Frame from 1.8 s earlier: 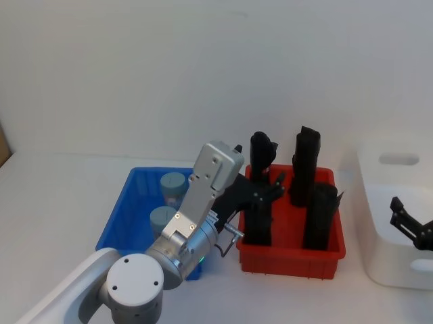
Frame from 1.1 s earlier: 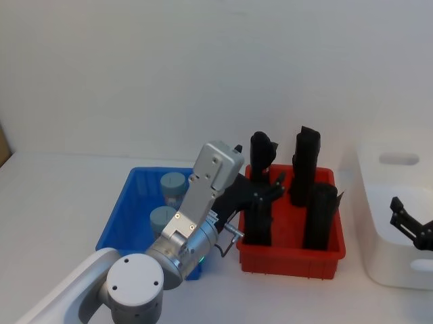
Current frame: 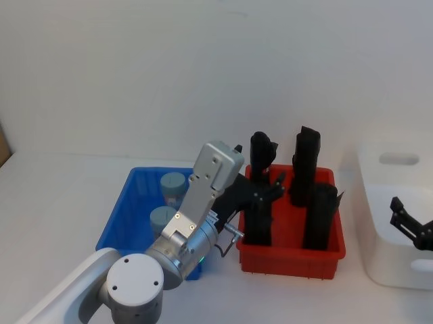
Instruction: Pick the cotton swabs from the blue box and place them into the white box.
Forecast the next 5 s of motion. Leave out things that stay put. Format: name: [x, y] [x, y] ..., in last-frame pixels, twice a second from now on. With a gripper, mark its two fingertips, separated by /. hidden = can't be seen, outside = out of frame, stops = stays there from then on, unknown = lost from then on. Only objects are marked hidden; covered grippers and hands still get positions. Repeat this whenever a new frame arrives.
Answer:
black garbage bag roll: [321, 217] [321, 217] [321, 217] [321, 217] [321, 217] [321, 217] [320, 217] [320, 217] [314, 216] [304, 215] [302, 215]
robot's right gripper: [394, 202]/outside [394, 202]/outside [394, 202]/outside [394, 202]/outside [393, 201]/outside [362, 198]/[406, 183] [323, 204]/[360, 181] [301, 210]/[334, 185] [282, 212]/[316, 190] [281, 208]/[304, 195] [283, 206]/[298, 198]

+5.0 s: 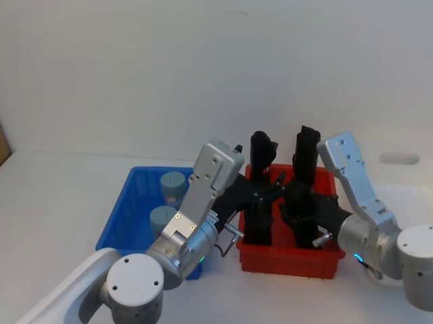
black garbage bag roll: [302, 215] [309, 202] [350, 156] [388, 123] [402, 143] [392, 178] [387, 193] stops
robot's left gripper: [239, 152]/[280, 177] [239, 152]/[280, 177] [239, 152]/[280, 177] [239, 152]/[280, 177] [239, 152]/[280, 177] [239, 152]/[280, 177] [223, 152]/[265, 176] [171, 163]/[216, 181] [126, 183]/[172, 195] [141, 182]/[185, 197] [171, 180]/[209, 198]
robot's right gripper: [283, 206]/[298, 198] [290, 185]/[305, 177] [319, 130]/[337, 124] [377, 99]/[396, 95] [389, 120]/[407, 116] [379, 130]/[412, 124] [375, 134]/[417, 126] stops

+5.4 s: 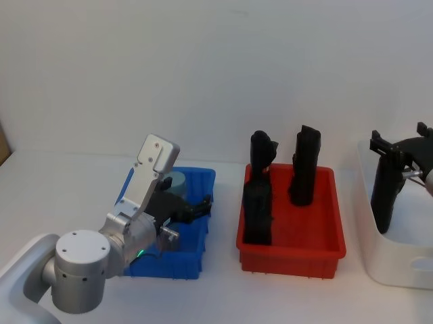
cotton swab jar with blue lid: [166, 229] [166, 229] [166, 229] [166, 229] [165, 229] [163, 224] [168, 202] [185, 155] [226, 96] [297, 46] [343, 28]
robot's left gripper: [169, 184]/[206, 201] [158, 194]/[195, 209] [150, 201]/[186, 215] [144, 210]/[181, 222] [146, 214]/[177, 224] [149, 215]/[174, 224] [154, 190]/[179, 199] [169, 139]/[197, 151] [212, 78]/[242, 94] [290, 15]/[324, 39] [335, 2]/[370, 30]
robot's right gripper: [374, 135]/[416, 128] [374, 135]/[416, 128] [374, 135]/[417, 128] [374, 135]/[416, 128] [374, 135]/[416, 128] [374, 135]/[417, 128] [374, 135]/[417, 128] [371, 133]/[413, 124] [352, 132]/[392, 118] [337, 137]/[376, 118] [334, 131]/[374, 108]

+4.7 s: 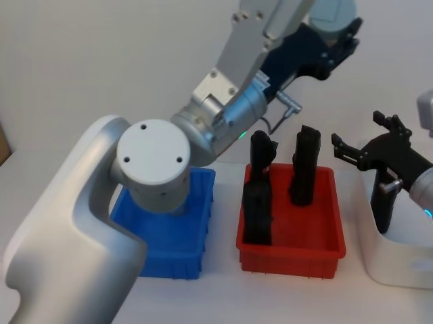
cotton swab jar with blue lid: [327, 30] [353, 27] [353, 41] [348, 58] [339, 72] [341, 79] [342, 84] [341, 87] [340, 87] [339, 88] [338, 92]
robot's left gripper: [315, 3]/[349, 29] [343, 6]/[377, 34] [347, 19]/[380, 45] [339, 36]/[371, 61] [327, 56]/[358, 78] [331, 64]/[362, 85] [333, 69]/[363, 91] [331, 70]/[361, 91] [330, 69]/[360, 90] [329, 69]/[360, 90] [328, 74]/[358, 95]
robot's right gripper: [335, 138]/[374, 117] [333, 125]/[374, 101] [330, 120]/[372, 92] [334, 118]/[378, 88] [339, 108]/[385, 79] [331, 113]/[375, 82] [324, 115]/[368, 85] [322, 118]/[366, 87] [316, 122]/[358, 91] [313, 123]/[355, 92] [312, 117]/[356, 89]

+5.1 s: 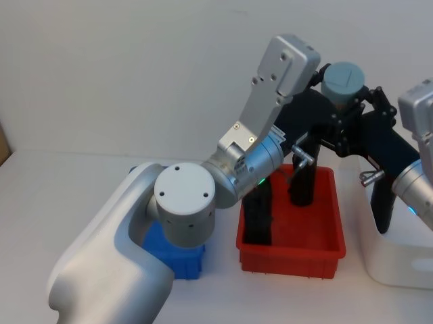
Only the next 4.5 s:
cotton swab jar with blue lid: [338, 92] [338, 93] [354, 93] [374, 92] [394, 92] [424, 113] [428, 142] [410, 213] stops
robot's left gripper: [328, 74]/[358, 95] [328, 75]/[358, 96] [327, 75]/[358, 97] [320, 71]/[365, 102] stops
robot's right gripper: [312, 117]/[356, 88] [318, 111]/[346, 93] [318, 111]/[346, 93] [324, 109]/[352, 92] [361, 105]/[391, 92] [404, 125]/outside [413, 157]/outside [403, 174]/outside [401, 179]/outside [394, 164]/outside

